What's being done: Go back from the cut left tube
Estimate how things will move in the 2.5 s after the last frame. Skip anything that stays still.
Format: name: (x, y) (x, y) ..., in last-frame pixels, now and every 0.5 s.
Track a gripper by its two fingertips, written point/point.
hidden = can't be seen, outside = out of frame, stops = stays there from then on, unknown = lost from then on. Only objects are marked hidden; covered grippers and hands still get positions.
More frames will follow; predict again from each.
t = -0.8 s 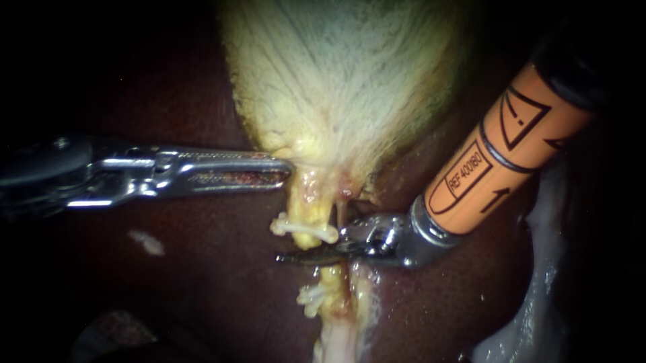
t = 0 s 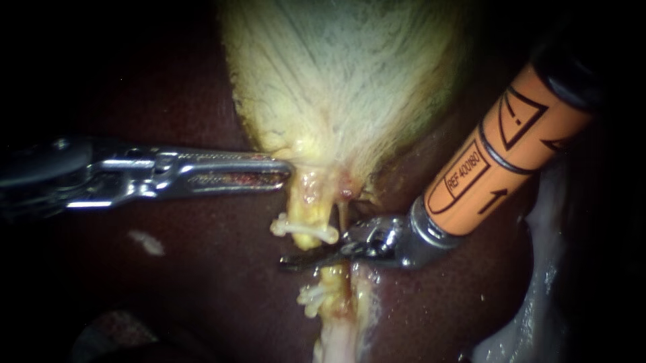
yellowish tube stump with white clip: (309, 211) (308, 211) (308, 211) (308, 211) (310, 211) (321, 219)
left gripper: (291, 165)/(286, 182) (290, 166)/(285, 182) (289, 166)/(285, 182) (288, 167)/(284, 183) (290, 169)/(286, 184) (310, 182)/(305, 197)
right gripper (scissors): (282, 259)/(280, 266) (302, 272)/(308, 296) (323, 286)/(336, 326) (379, 237)/(388, 287) (408, 206)/(416, 258) (410, 203)/(419, 257)

